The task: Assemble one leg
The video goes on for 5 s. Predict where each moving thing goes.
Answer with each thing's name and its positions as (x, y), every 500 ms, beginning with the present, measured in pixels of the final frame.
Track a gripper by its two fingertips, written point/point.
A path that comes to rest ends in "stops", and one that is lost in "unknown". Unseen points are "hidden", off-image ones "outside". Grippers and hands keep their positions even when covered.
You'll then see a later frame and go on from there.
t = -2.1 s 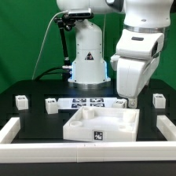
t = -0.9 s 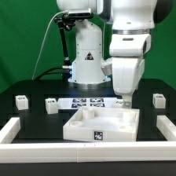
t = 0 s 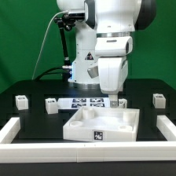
white square tabletop: (103, 124) (103, 124) (103, 124) (102, 125) (102, 125) (106, 127) (114, 129) (121, 129) (132, 130) (134, 131) (134, 131)
gripper: (115, 106)/(118, 99) (113, 114)/(116, 106) (113, 120)/(116, 111) (114, 117)/(116, 114) (115, 116)/(115, 115) (113, 116)/(113, 115) (113, 119)/(113, 118) (119, 120)/(119, 119) (131, 121)/(130, 120) (131, 123)/(130, 119) (133, 126)/(129, 116)

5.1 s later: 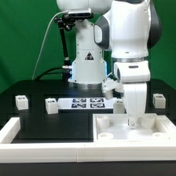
white table leg: (159, 101) (159, 101) (159, 101) (159, 101) (159, 101) (159, 101) (159, 101) (159, 101) (159, 101) (158, 99) (154, 98)
gripper: (133, 126)/(129, 116) (131, 115)/(128, 106) (130, 101)/(130, 94) (123, 99)/(136, 93) (137, 94)/(158, 92) (143, 93)/(166, 91) (148, 93)/(170, 93) (145, 92)/(167, 92) (144, 96)/(166, 95) (145, 96)/(166, 96) (148, 94)/(169, 93)

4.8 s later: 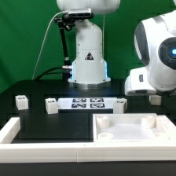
white table leg: (155, 98) (153, 98) (153, 98) (153, 98) (153, 98) (153, 97) (152, 94) (151, 91) (150, 85) (150, 86) (147, 85)
gripper: (146, 96)/(167, 95) (148, 95)/(169, 94) (144, 97)/(165, 97) (148, 97)/(161, 97) (150, 97)/(159, 97) (148, 92)/(158, 91) (147, 88)/(157, 87) (145, 90)/(156, 88) (145, 80)/(156, 78) (142, 79)/(153, 77) (141, 79)/(152, 77)

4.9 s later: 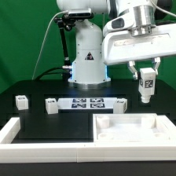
white table leg: (147, 85) (150, 87) (152, 92) (154, 97) (158, 104) (160, 109) (160, 113) (161, 114) (163, 114) (162, 114) (161, 117)
gripper: (141, 78)/(152, 77) (143, 81)/(154, 80) (146, 86)/(158, 84) (146, 90)/(159, 88) (151, 98)/(164, 96) (151, 100)/(165, 98) (151, 106)/(164, 104) (152, 107)/(165, 105) (154, 106)/(167, 104) (153, 106)/(166, 104) (150, 107)/(163, 106)

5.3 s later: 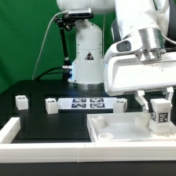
gripper: (152, 112)/(164, 110) (152, 112)/(165, 110) (144, 113)/(172, 109) (144, 108)/(172, 105) (147, 106)/outside (149, 110)/outside (151, 110)/outside (150, 115)/outside (156, 114)/(173, 111) (157, 114)/(171, 111) (155, 113)/(169, 113)

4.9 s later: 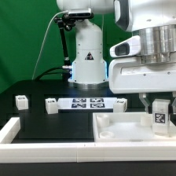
gripper: (154, 113)/(169, 113) (158, 112)/(169, 114) (154, 112)/(174, 115) (150, 112)/outside (150, 115)/outside (150, 116)/(174, 114) (155, 116)/(169, 114) (156, 116)/(170, 117) (157, 115)/(167, 117) (154, 114)/(169, 118) (149, 113)/outside

